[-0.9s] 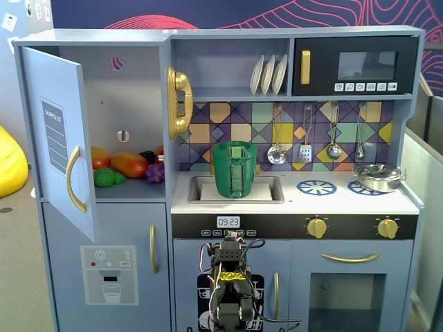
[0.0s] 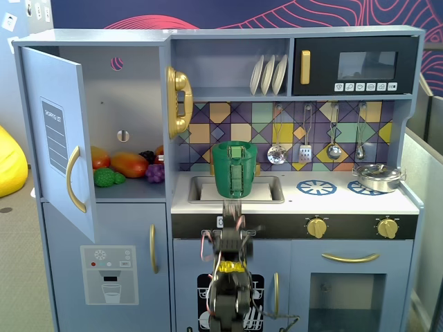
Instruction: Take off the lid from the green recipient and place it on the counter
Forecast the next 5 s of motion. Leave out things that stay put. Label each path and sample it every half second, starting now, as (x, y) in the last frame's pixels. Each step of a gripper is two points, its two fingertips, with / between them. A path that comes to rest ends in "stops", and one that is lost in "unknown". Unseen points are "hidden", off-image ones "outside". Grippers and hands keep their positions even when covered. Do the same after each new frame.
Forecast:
green round lid: (235, 150) (235, 150) (235, 150) (235, 150) (234, 146) (252, 122) (314, 149) (319, 187) stops
black robot gripper: (229, 221)/(237, 221) (228, 151)/(248, 151) (230, 148)/(250, 148) (231, 149)/(246, 149) (230, 145)/(242, 145) (242, 123)/(255, 124) (303, 148)/(314, 152) (308, 186)/(319, 190) (306, 178)/(320, 184) (271, 184)/(286, 190) (236, 217)/(246, 219)

